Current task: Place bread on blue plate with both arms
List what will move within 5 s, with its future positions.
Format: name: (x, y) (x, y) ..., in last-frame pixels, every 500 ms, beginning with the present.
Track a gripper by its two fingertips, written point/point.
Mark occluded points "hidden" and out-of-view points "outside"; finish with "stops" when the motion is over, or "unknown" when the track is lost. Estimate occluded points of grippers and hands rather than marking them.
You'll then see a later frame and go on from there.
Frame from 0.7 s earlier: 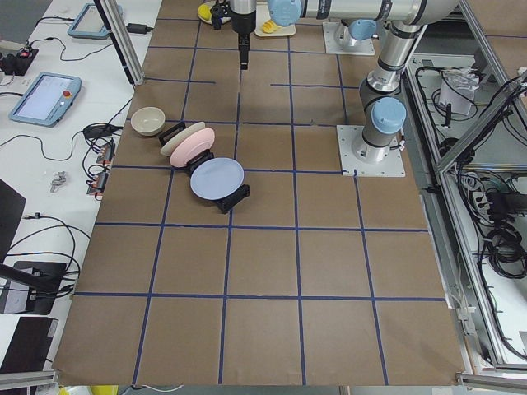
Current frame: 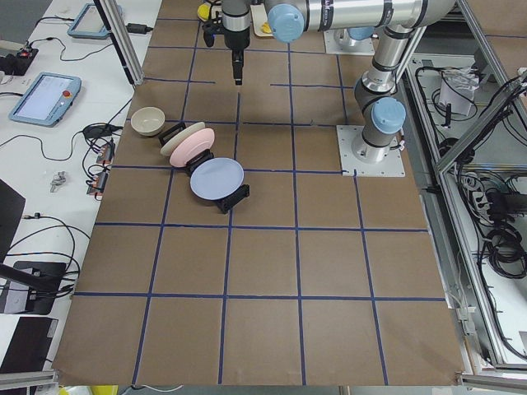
blue plate: (217, 179) (217, 179) (217, 179) hidden hidden (217, 179) (217, 176) (218, 172) (219, 169) (234, 151) (249, 128)
yellow bread: (273, 25) (273, 25) (273, 25) (273, 25) (270, 16) (267, 6) hidden hidden hidden hidden hidden
left gripper: (238, 85)/(238, 82) (221, 141)/(223, 138) (212, 187)/(213, 184) (222, 205)/(220, 200) (223, 206)/(220, 201) (221, 203)/(218, 199) (220, 200)/(217, 196) (218, 196)/(216, 193) (217, 193)/(215, 190) (228, 174)/(228, 170) (238, 150)/(240, 146)
right gripper: outside outside (272, 21)/(270, 16) (274, 28)/(271, 21) (271, 20)/(268, 14) (266, 10)/(263, 4) outside outside outside outside outside

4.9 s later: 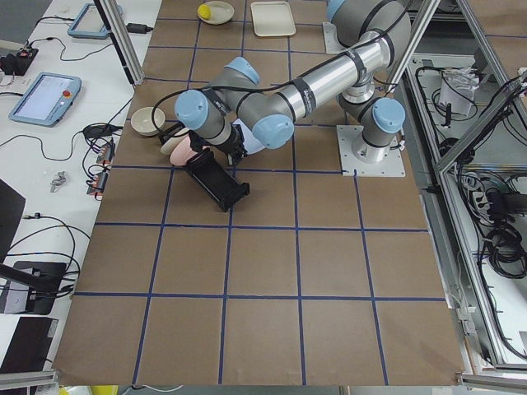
blue plate: (248, 135) (252, 96) (250, 77) (243, 74) (236, 71) (237, 75) (239, 80) stops
yellow bread: hidden hidden hidden hidden (246, 21) (243, 39) (239, 57) (236, 71) (236, 75) (235, 79) (235, 81)
left gripper: (238, 157)/(240, 153) (239, 116)/(240, 113) (237, 95)/(237, 92) (231, 90)/(232, 87) (226, 85)/(227, 82) (229, 86)/(229, 83) (232, 88)/(233, 85) (236, 87)/(236, 84) (240, 81)/(240, 78) (245, 75)/(245, 73) (248, 72)/(248, 69)
right gripper: outside outside outside outside (244, 24)/(243, 18) (241, 41)/(240, 36) (238, 60)/(237, 54) (236, 72)/(235, 66) outside outside outside

